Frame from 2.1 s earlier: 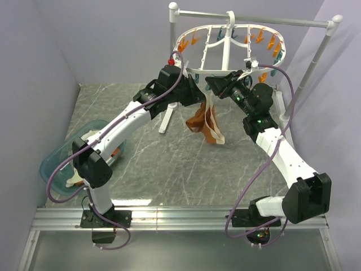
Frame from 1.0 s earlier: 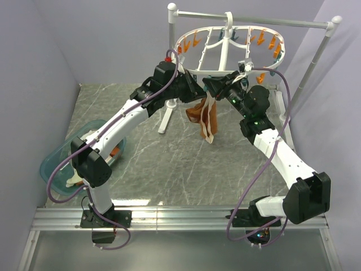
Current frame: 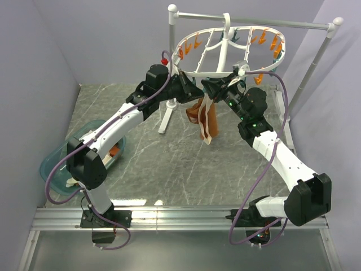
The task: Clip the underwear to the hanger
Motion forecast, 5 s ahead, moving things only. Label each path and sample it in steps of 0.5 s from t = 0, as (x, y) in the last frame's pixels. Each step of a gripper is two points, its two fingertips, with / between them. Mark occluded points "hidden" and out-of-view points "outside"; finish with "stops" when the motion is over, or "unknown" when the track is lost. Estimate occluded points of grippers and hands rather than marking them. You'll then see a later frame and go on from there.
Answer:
orange underwear with cream waistband: (204, 117) (205, 119) (197, 130) (185, 150) (193, 145) (197, 136) (200, 125) (200, 119) (197, 122) (199, 120) (191, 121)
white oval hanger with orange and teal clips: (228, 52) (228, 52) (228, 51) (228, 51) (227, 51) (225, 51) (225, 51) (225, 51) (216, 49) (208, 47) (207, 46)
white and silver drying rack: (250, 78) (250, 78) (250, 78) (250, 78) (249, 78) (248, 78) (248, 78) (247, 78) (238, 77) (229, 75) (227, 75)
robot's left gripper: (205, 94)/(205, 94) (205, 95)/(205, 94) (195, 109)/(196, 109) (180, 155)/(180, 155) (190, 134)/(190, 135) (194, 120)/(194, 121) (198, 111)/(199, 111) (202, 105)/(202, 105) (199, 105)/(199, 105) (201, 100)/(201, 101) (195, 100)/(195, 101)
robot's right gripper: (202, 81)/(205, 79) (202, 81)/(205, 79) (202, 81)/(204, 80) (202, 82)/(205, 81) (201, 81)/(204, 80) (200, 80)/(202, 79) (200, 80)/(202, 78) (200, 80)/(202, 78) (198, 80)/(200, 79) (195, 83)/(196, 82) (193, 82)/(195, 82)

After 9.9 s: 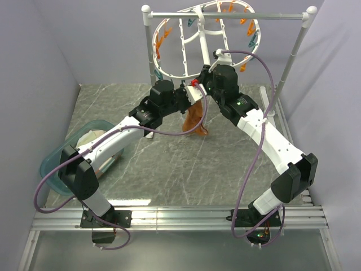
robot's left gripper: (196, 95)/(197, 96) (197, 94)/(198, 94) (197, 93)/(198, 94) (196, 92)/(196, 92) (193, 91)/(194, 92) (187, 92)/(188, 94) (174, 88)/(178, 93) (166, 109)/(173, 117) (161, 101)/(168, 110) (155, 89)/(162, 96) (158, 80)/(163, 85)
robot's right gripper: (196, 80)/(200, 80) (196, 80)/(199, 81) (195, 81)/(199, 81) (193, 81)/(201, 82) (191, 81)/(208, 81) (193, 94)/(210, 91) (206, 105)/(223, 100) (220, 118)/(235, 114) (213, 121)/(224, 114) (194, 105)/(204, 98) (181, 103)/(188, 97)

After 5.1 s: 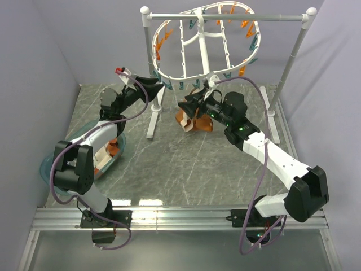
robot's left gripper: (158, 80)/(163, 84) (161, 76)/(164, 78) (162, 78)/(166, 82) (165, 79)/(166, 80) (166, 81)/(167, 82) (164, 82)/(164, 82) (163, 82)/(164, 83) (163, 82)/(164, 83) (162, 83)/(164, 85) (159, 88)/(163, 93) (165, 81)/(170, 86)
robot's right gripper: (178, 103)/(184, 97) (173, 100)/(179, 94) (171, 97)/(178, 92) (171, 96)/(177, 90) (166, 95)/(171, 90) (165, 92)/(169, 87) (164, 90)/(170, 85) (164, 90)/(169, 85) (164, 89)/(166, 88) (166, 88)/(168, 86) (166, 88)/(168, 86)

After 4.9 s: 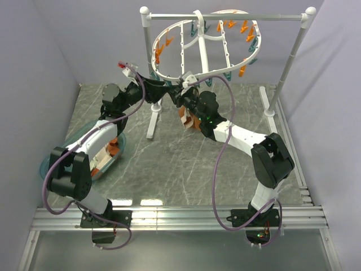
robot's left gripper: (164, 83)/(170, 87) (167, 77)/(172, 80) (171, 78)/(171, 79) (171, 79)/(171, 79) (172, 80)/(173, 80) (173, 80)/(174, 81) stops
robot's right gripper: (166, 88)/(168, 86) (166, 88)/(168, 86) (165, 91)/(171, 86) (167, 107)/(175, 96) (176, 130)/(180, 123) (181, 131)/(180, 115) (186, 132)/(182, 117) (190, 127)/(184, 114) (198, 126)/(190, 115) (202, 129)/(194, 118) (199, 126)/(192, 115)

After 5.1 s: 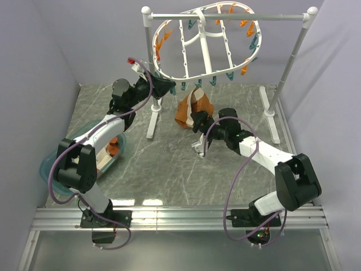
orange underwear with cream waistband: (195, 109) (196, 110) (197, 110) (197, 109) (195, 108) (194, 109) (192, 111) (187, 116) (183, 111) (186, 112) (195, 111)
robot's right gripper: (198, 127)/(191, 115) (192, 128)/(186, 118) (196, 127)/(190, 116) (199, 128)/(192, 116) (196, 121)/(190, 112) (184, 106)/(184, 106) (182, 96)/(182, 96) (174, 97)/(174, 97) (169, 94)/(169, 94) (168, 93)/(168, 93) (173, 116)/(175, 108)

